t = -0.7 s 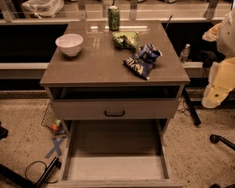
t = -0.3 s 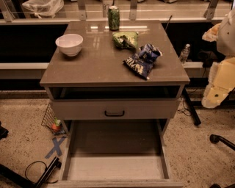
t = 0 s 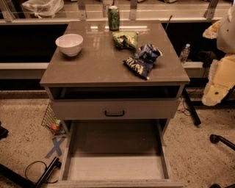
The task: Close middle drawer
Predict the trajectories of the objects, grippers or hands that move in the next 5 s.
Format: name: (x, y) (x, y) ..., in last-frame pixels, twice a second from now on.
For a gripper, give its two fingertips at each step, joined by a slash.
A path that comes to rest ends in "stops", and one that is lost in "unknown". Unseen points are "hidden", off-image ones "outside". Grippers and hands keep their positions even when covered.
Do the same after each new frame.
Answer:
gray middle drawer with black handle: (115, 153) (115, 153) (115, 153) (115, 153) (115, 153) (115, 153) (115, 153) (115, 153) (115, 153) (115, 148) (115, 141)
robot gripper: (204, 35)/(206, 103) (206, 45)/(205, 112) (207, 77)/(202, 143) (207, 121)/(198, 179) (205, 136)/(195, 187) (190, 166)/(184, 187) outside outside outside (160, 184)/(159, 187) (159, 184)/(159, 187)

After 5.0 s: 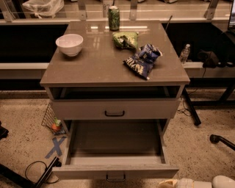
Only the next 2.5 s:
gray middle drawer with black handle: (115, 141) (115, 134) (115, 129) (116, 124) (115, 117) (115, 112)
robot gripper: (159, 184)/(159, 187) (156, 172)/(156, 176) (153, 164)/(153, 167) (152, 159)/(152, 162) (152, 150)/(152, 153) (151, 141)/(152, 144)

